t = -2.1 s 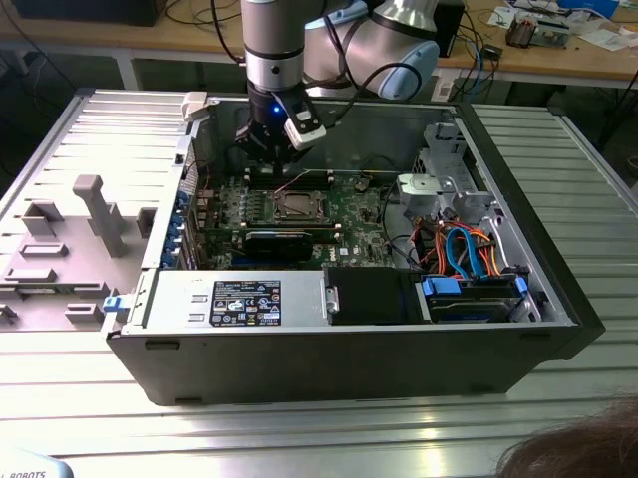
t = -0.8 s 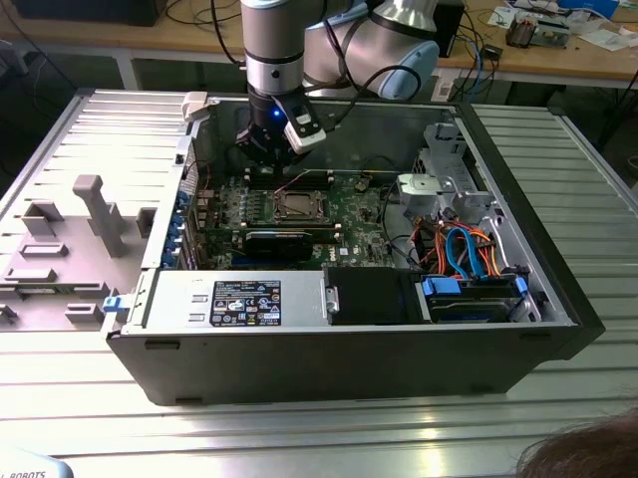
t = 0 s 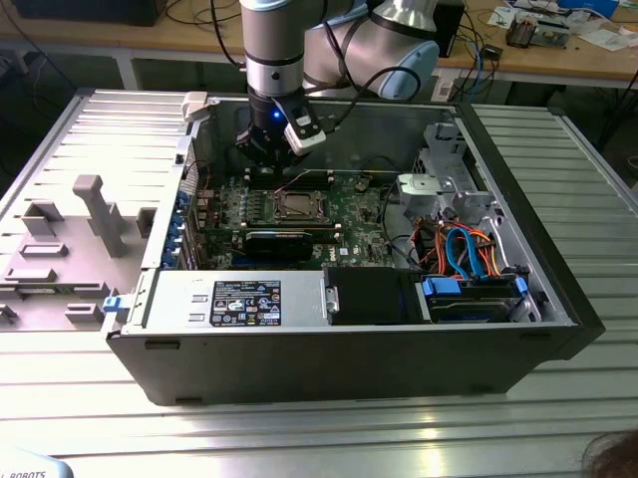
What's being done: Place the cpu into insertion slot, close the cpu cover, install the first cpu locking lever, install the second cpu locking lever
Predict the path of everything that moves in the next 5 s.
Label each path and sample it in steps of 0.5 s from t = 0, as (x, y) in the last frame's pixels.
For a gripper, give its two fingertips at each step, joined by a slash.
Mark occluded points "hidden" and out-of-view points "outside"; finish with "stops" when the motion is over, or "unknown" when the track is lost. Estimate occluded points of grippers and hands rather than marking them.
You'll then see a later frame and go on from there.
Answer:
gripper: (279, 183)/(278, 183) (279, 184)/(278, 184) (279, 184)/(278, 184) (279, 185)/(278, 185) (279, 186)/(278, 186) (282, 186)/(282, 186) (285, 187)/(285, 187) (286, 188)/(286, 188) (287, 188)/(287, 188) stops

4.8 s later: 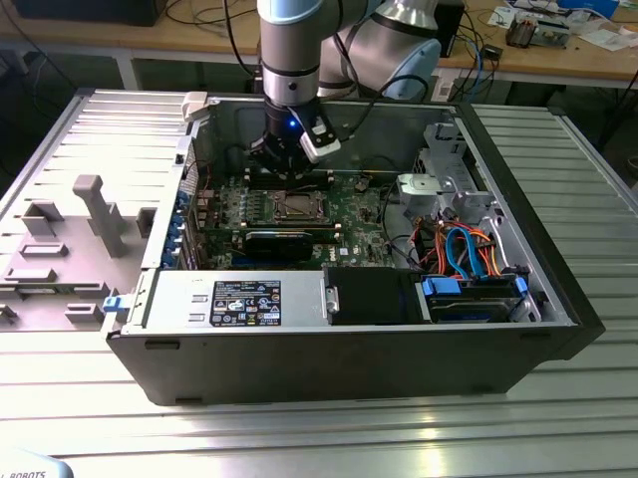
gripper: (291, 189)/(291, 189) (294, 190)/(294, 190) (297, 190)/(297, 190) (301, 191)/(301, 191) (304, 192)/(303, 192) (305, 192)/(305, 192) (306, 191)/(306, 191) (306, 187)/(306, 187) (306, 190)/(306, 190) (307, 194)/(306, 194) (307, 196)/(307, 196)

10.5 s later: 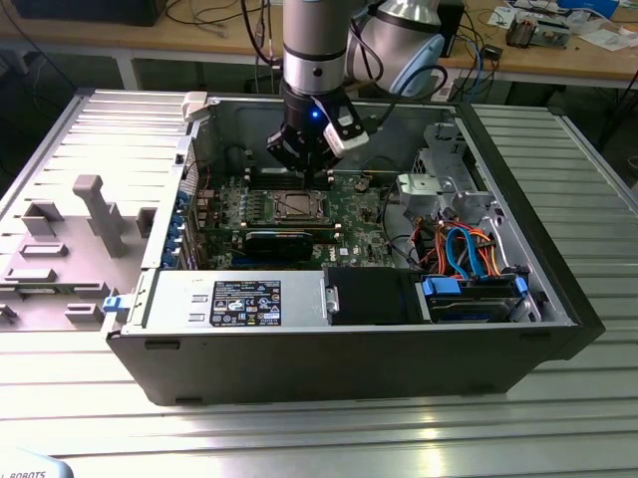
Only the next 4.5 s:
gripper: (308, 188)/(308, 188) (308, 190)/(308, 190) (308, 192)/(308, 192) (308, 195)/(308, 195) (309, 200)/(309, 200) (310, 207)/(310, 207) (310, 212)/(310, 212) (301, 212)/(301, 212) (294, 217)/(294, 217) (293, 218)/(293, 218)

